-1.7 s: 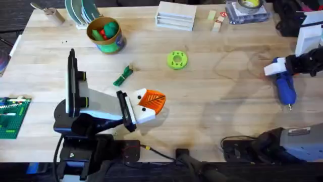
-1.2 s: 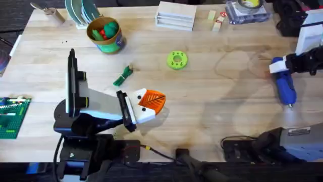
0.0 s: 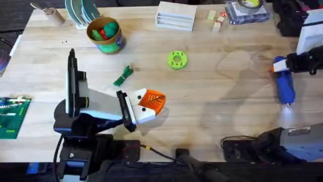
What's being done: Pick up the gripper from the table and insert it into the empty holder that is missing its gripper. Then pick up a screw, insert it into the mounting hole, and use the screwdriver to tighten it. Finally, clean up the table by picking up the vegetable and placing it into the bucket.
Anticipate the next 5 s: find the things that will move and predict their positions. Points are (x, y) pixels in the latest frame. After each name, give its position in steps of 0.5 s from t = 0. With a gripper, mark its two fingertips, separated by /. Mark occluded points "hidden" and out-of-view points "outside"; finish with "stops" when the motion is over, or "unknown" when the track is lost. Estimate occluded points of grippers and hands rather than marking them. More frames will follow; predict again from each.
blue electric screwdriver: (284, 82) (286, 60) (289, 39) (267, 25) (217, 19) (154, 26) (139, 37) (127, 46) stops
right gripper: (272, 70)/(287, 70) (279, 44)/(295, 46) (286, 18)/(303, 22) (268, 4)/(283, 8) (218, 1)/(230, 2) (141, 4)/(154, 0) (123, 26)/(137, 13) (109, 43)/(122, 23) stops

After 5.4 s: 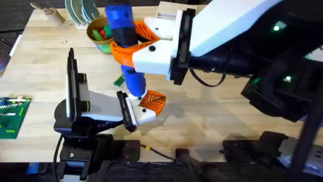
blue electric screwdriver: (127, 48) (130, 29) (188, 15) hidden hidden hidden hidden (226, 54) stops
left gripper: (166, 96)/(166, 99) (166, 96)/(166, 99) (166, 96)/(166, 99) (166, 96)/(166, 99) (165, 95)/(167, 100) (164, 94)/(167, 101) (163, 91)/(168, 104) (158, 81)/(171, 109) (138, 70)/(160, 91) (97, 54)/(135, 66) (83, 60)/(120, 63)
right gripper: (110, 44)/(123, 26) (112, 24)/(126, 4) (175, 7)/(185, 0) (202, 51)/(208, 41) (204, 61)/(214, 48) (200, 63)/(215, 46) (197, 56)/(218, 34) (196, 41)/(222, 20) (196, 38)/(222, 17) stops

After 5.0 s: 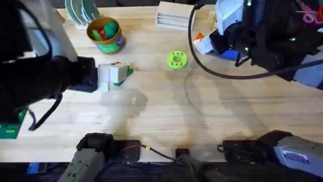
green toy asparagus bundle: (124, 76) (124, 76) (124, 76) (124, 76) (124, 76) (124, 77) (124, 71) (116, 37) (104, 12) (96, 13) (99, 25)
left gripper: (83, 60)/(120, 63) (92, 63)/(127, 69) (99, 68)/(131, 75) (106, 71)/(134, 81) (111, 72)/(135, 83) (116, 74)/(131, 81) (119, 69)/(125, 73) (111, 35)/(119, 38) (100, 9)/(108, 11) (92, 11)/(99, 10) (94, 23)/(102, 21)

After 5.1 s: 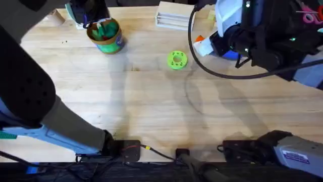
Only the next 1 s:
left gripper: (94, 25)/(102, 24) (79, 25)/(114, 18) outside
right gripper: (196, 38)/(222, 17) (196, 38)/(222, 17) (194, 30)/(225, 9)

